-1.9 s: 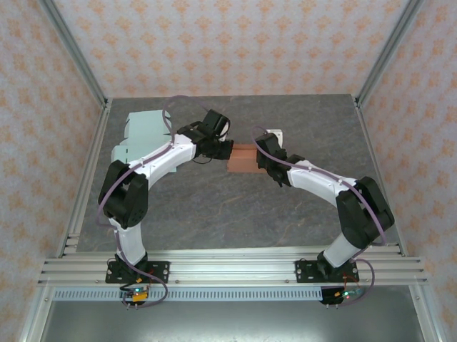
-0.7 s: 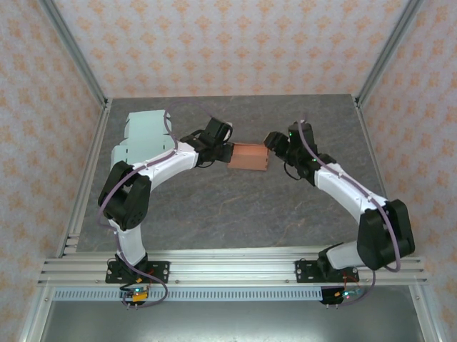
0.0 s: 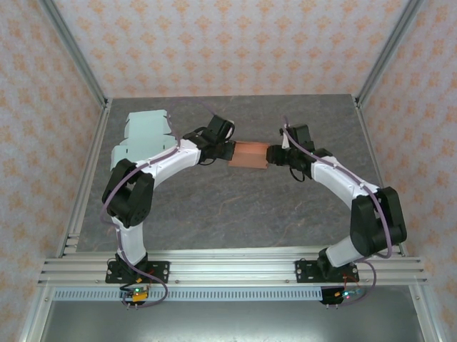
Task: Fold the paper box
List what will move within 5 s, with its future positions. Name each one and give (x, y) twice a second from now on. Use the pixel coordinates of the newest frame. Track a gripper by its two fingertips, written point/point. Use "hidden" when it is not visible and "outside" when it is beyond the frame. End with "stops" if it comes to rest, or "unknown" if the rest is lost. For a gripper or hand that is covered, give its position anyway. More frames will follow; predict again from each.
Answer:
robot's right gripper: (270, 154)/(279, 155) (267, 143)/(273, 143) (266, 143)/(272, 142) (270, 147)/(280, 145) (268, 143)/(274, 141) (267, 137)/(268, 137) (267, 141)/(268, 141) (268, 147)/(269, 147) (265, 147)/(268, 147) (265, 149)/(270, 149) (267, 145)/(272, 145)

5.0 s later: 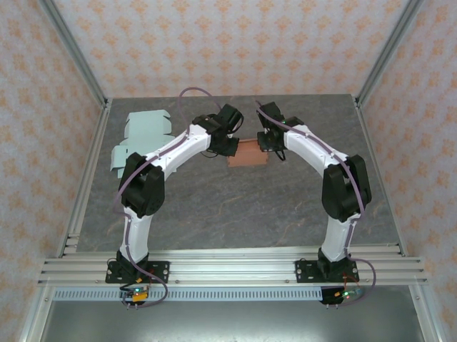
robot's right gripper: (267, 145)/(272, 145) (268, 141)/(273, 141) (268, 138)/(274, 137) (269, 138)/(269, 138) (268, 142)/(268, 142) (266, 146)/(266, 146) (262, 149)/(266, 149) (264, 149)/(272, 148) (270, 155)/(277, 153) (269, 142)/(276, 141) (270, 141)/(272, 140)

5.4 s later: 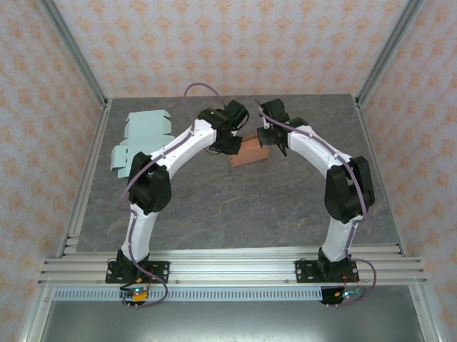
salmon paper box: (248, 150) (248, 154) (248, 157) (247, 158) (246, 157) (245, 157) (245, 157) (244, 160) (243, 155) (240, 143) (239, 137)
robot's left gripper: (228, 150)/(229, 151) (227, 151)/(229, 152) (227, 150)/(228, 150) (226, 150)/(227, 150) (226, 150)/(226, 150) (224, 150)/(225, 150) (224, 150)/(225, 150) (224, 149)/(224, 149) (223, 149)/(223, 149) (226, 139)/(226, 139) (211, 135)/(216, 135)
robot's right gripper: (268, 136)/(268, 136) (269, 142)/(269, 142) (269, 148)/(270, 148) (267, 151)/(268, 150) (266, 149)/(267, 149) (264, 148)/(265, 148) (264, 148)/(265, 148) (263, 148)/(264, 148) (262, 149)/(263, 149) (257, 133)/(259, 133) (260, 135)/(262, 135)

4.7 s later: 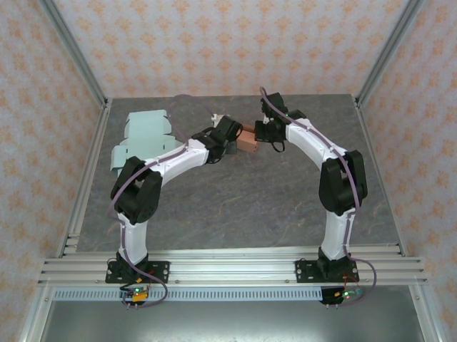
salmon paper box: (239, 138) (240, 137) (240, 139) (241, 143) (241, 144) (240, 148) stops
robot's left gripper: (224, 142)/(225, 142) (199, 126)/(208, 124) (205, 130)/(219, 127) (199, 137)/(220, 141) (211, 138)/(227, 154) (226, 144)/(236, 159) (230, 147)/(236, 156) stops

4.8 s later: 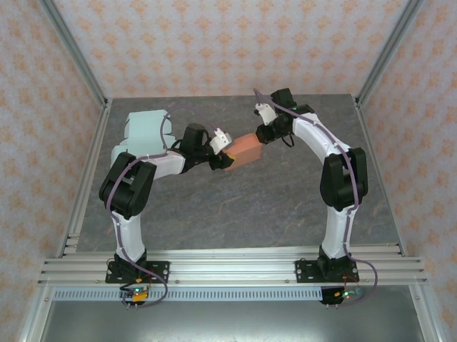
robot's left gripper: (230, 149)/(235, 158) (230, 150)/(235, 158) (230, 149)/(235, 158) (231, 149)/(235, 159) (224, 145)/(232, 158) (208, 134)/(221, 142) (219, 130)/(230, 136) (226, 130)/(231, 133) (224, 139)/(232, 145) (228, 134)/(231, 136) (233, 132)/(236, 133)
robot's right gripper: (259, 138)/(261, 136) (258, 136)/(259, 135) (259, 137)/(259, 137) (261, 138)/(261, 138) (260, 139)/(260, 139) (264, 140)/(264, 140) (267, 140)/(267, 140) stops

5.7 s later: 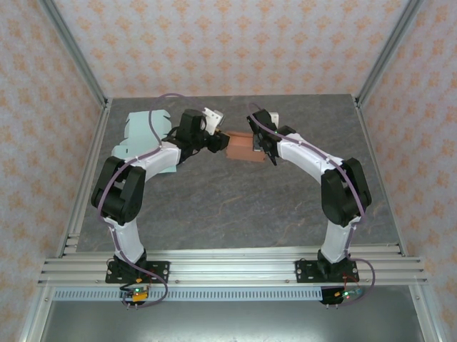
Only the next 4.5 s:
robot's left gripper: (220, 133)/(228, 137) (223, 135)/(228, 139) (229, 135)/(229, 135) (228, 134)/(235, 139) (229, 136)/(229, 136) (227, 135)/(233, 139) (229, 134)/(232, 137) stops

